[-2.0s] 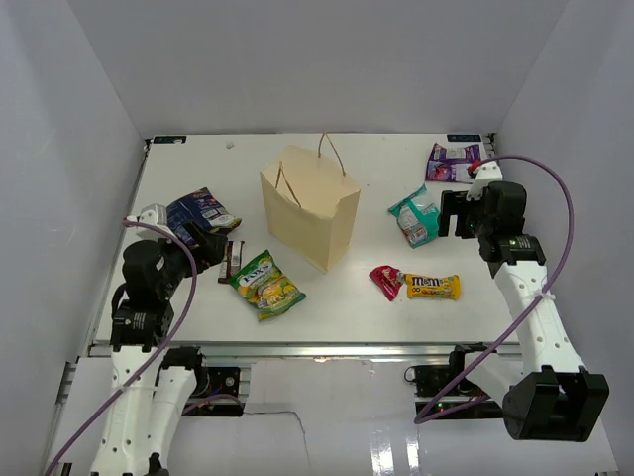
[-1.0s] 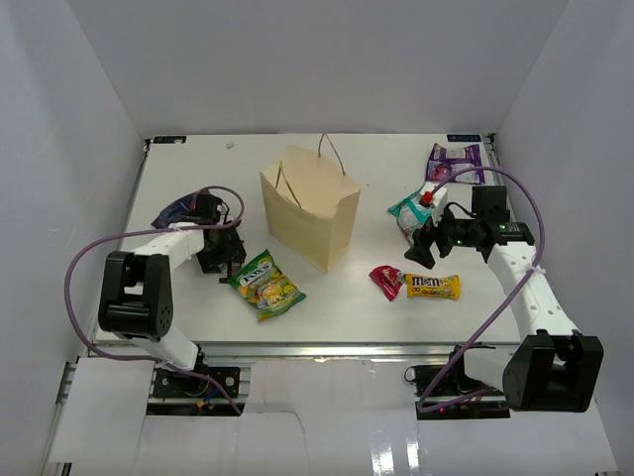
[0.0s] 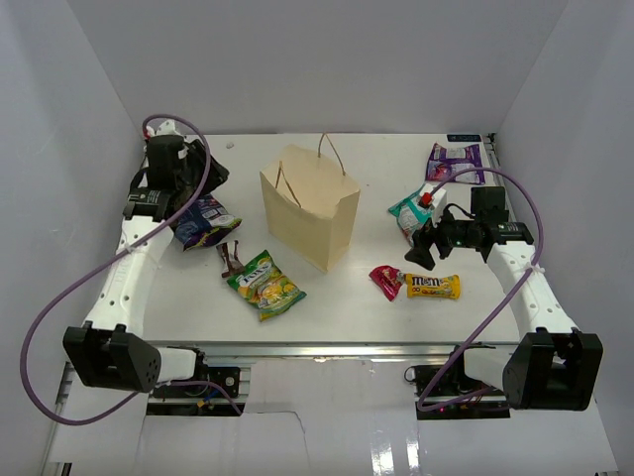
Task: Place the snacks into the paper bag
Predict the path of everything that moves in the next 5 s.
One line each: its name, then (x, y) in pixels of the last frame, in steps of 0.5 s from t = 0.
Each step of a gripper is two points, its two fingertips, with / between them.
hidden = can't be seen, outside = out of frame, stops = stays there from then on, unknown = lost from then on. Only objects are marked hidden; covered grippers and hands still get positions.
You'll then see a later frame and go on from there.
brown chocolate bar: (230, 259) (230, 258) (228, 247) (219, 171) (258, 128) (286, 148) (306, 181) hidden hidden hidden hidden
dark blue and purple snack bag: (200, 220) (194, 220) (195, 220) (200, 220) (200, 220) (200, 220) (200, 220) (200, 220) (200, 220) (208, 228) (225, 246)
robot's left gripper: (212, 181)/(227, 172) (217, 264)/(237, 253) (228, 254)/(229, 253) (213, 170)/(214, 169) (261, 131)/(262, 130) (287, 142)/(288, 142) (291, 154)/(302, 148) (181, 219)/(197, 197) (183, 239)/(194, 222) (196, 222)/(198, 220) (210, 236)/(212, 234)
robot's right gripper: (405, 256)/(421, 233) (405, 258)/(421, 236) (406, 259)/(421, 236) (406, 258)/(421, 236) (406, 263)/(422, 240) (406, 263)/(421, 241) (406, 264)/(421, 242) (404, 265)/(419, 243) (404, 266)/(418, 245) (398, 263)/(400, 230) (309, 283)/(301, 244)

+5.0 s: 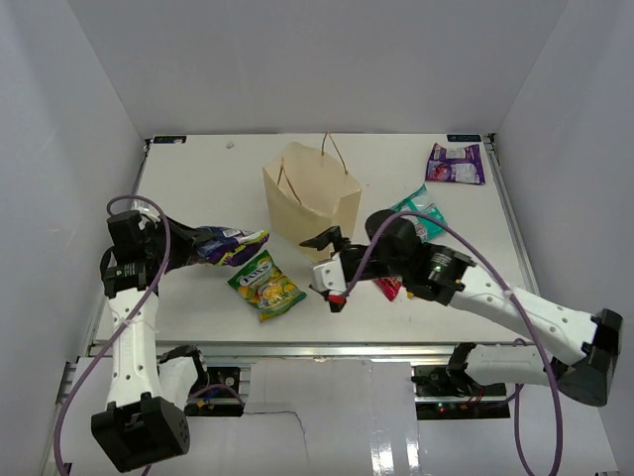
dark blue and purple snack bag: (225, 246) (230, 254) (231, 254) (233, 263) (225, 221) (248, 104) (300, 135) (309, 134) (305, 124) (323, 138) (332, 147)
robot's left gripper: (211, 236)/(212, 234) (221, 246)/(222, 243) (225, 250)/(226, 247) (201, 227)/(214, 211) (141, 226)/(167, 206) (153, 243)/(176, 220) (171, 256)/(191, 234) (176, 258)/(195, 236) (178, 260)/(197, 238) stops
robot's right gripper: (309, 283)/(300, 244) (260, 279)/(254, 243) (248, 260)/(247, 256) (256, 261)/(255, 255) (250, 203)/(250, 198) (287, 84)/(290, 80) (327, 136)/(330, 133) (329, 125)/(332, 122) (327, 91)/(330, 89) (342, 137)/(345, 136) (350, 143)/(353, 143)

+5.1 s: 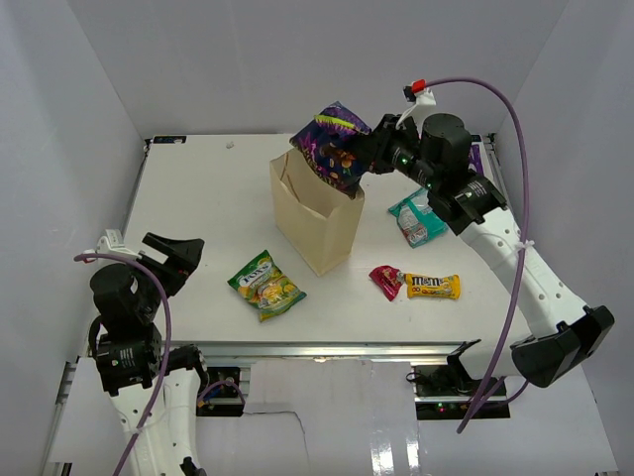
dark blue and purple snack bag: (333, 148) (329, 164) (316, 210) stops
green and yellow Fox's candy bag: (266, 286) (266, 286) (266, 286) (266, 286) (266, 283) (255, 258) (214, 177) (280, 132) (299, 151) (305, 157) (313, 174)
robot's left gripper: (182, 261)/(200, 239) (185, 262)/(203, 240) (209, 280)/(221, 256) (226, 304)/(235, 276) (257, 316)/(275, 293) (257, 276)/(257, 276) (217, 194)/(217, 194) (287, 150)/(287, 150) (298, 164)/(298, 164) (302, 165)/(305, 166) (297, 164)/(314, 166)
robot's right gripper: (350, 144)/(353, 144) (346, 161)/(349, 161) (323, 164)/(337, 157) (314, 192)/(328, 159) (365, 207)/(383, 172) (385, 223)/(404, 192) (386, 225)/(405, 195) (390, 226)/(411, 197) (390, 229)/(410, 201) stops

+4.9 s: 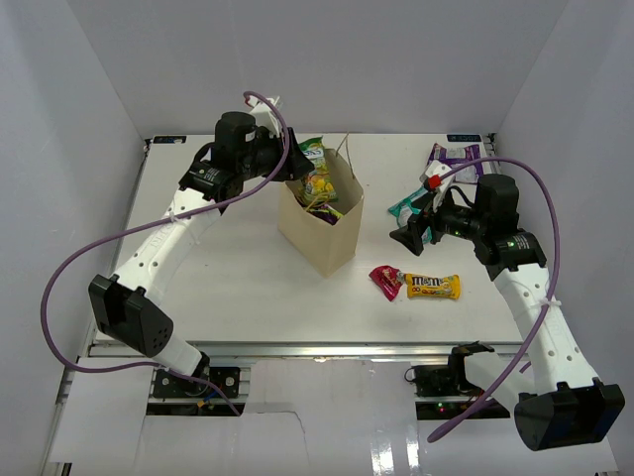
green and yellow Fox's candy bag: (313, 174) (312, 176) (311, 179) (311, 183) (310, 185) (304, 186) (305, 187) (305, 194) (317, 203) stops
robot's left gripper: (298, 165)/(313, 165) (298, 170)/(316, 175) (302, 190)/(321, 194) (304, 182)/(326, 184) (311, 200)/(332, 202) (277, 151)/(307, 151) (285, 170)/(314, 167) (286, 184)/(313, 178) (313, 191)/(338, 187) (303, 170)/(331, 168) (273, 181)/(299, 178)
robot's right gripper: (390, 232)/(411, 204) (392, 235)/(414, 208) (391, 236)/(413, 209) (391, 239)/(411, 214) stops

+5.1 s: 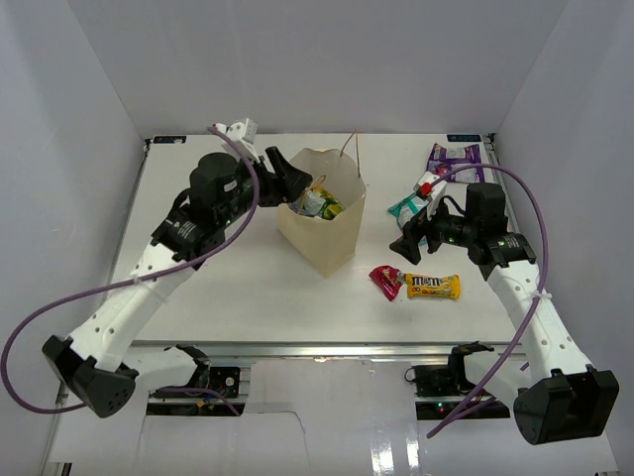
small red snack packet: (387, 282) (387, 282) (387, 282) (387, 282) (387, 281) (382, 267) (357, 194) (327, 189) (331, 213) stops
yellow M&M's packet: (433, 287) (433, 287) (433, 287) (433, 287) (433, 287) (433, 287) (433, 287) (433, 287) (433, 287) (433, 285) (425, 273)
robot's left gripper: (287, 178)/(310, 176) (308, 186)/(323, 187) (280, 204)/(284, 203) (269, 214)/(280, 209) (233, 248)/(252, 242) (230, 261)/(249, 250) (237, 263)/(258, 253) (246, 263)/(268, 255) (248, 259)/(272, 253) (252, 261)/(276, 256) (252, 261)/(276, 256)
robot's right gripper: (390, 245)/(410, 220) (390, 246)/(410, 221) (390, 248)/(410, 224) (389, 257)/(407, 235) (388, 285)/(400, 265) (390, 274)/(392, 271) (351, 174)/(354, 168) (331, 183)/(348, 159) (406, 268)/(416, 237) (426, 302)/(427, 275) (418, 275)/(418, 272)

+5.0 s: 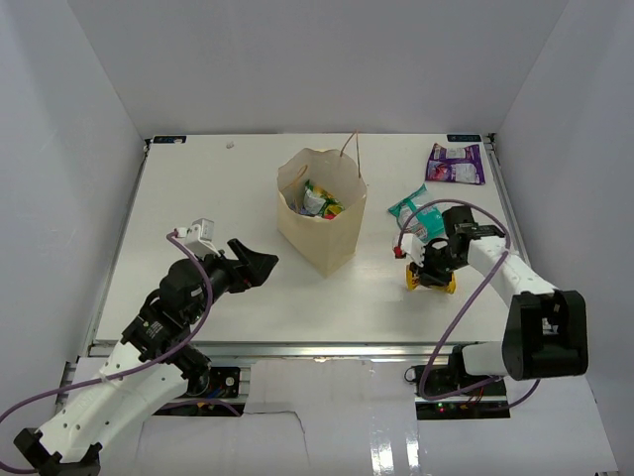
yellow M&M's packet: (431, 281) (353, 183) (327, 195) (317, 206) (317, 206) (317, 206) (317, 206) (317, 206) (317, 206) (317, 206) hidden
teal snack pouch: (418, 217) (418, 217) (418, 217) (418, 217) (418, 217) (419, 218) (421, 210) (394, 131) (333, 135) (326, 184) (324, 196)
robot's right gripper: (422, 283)/(422, 279) (351, 186)/(352, 182) (322, 165)/(337, 151) (374, 162)/(404, 137) (417, 209)/(446, 205) (418, 208)/(431, 206) (428, 207)/(429, 207) (421, 116)/(422, 114) (339, 120)/(340, 119) (321, 160)/(342, 143) (403, 122)/(435, 101)

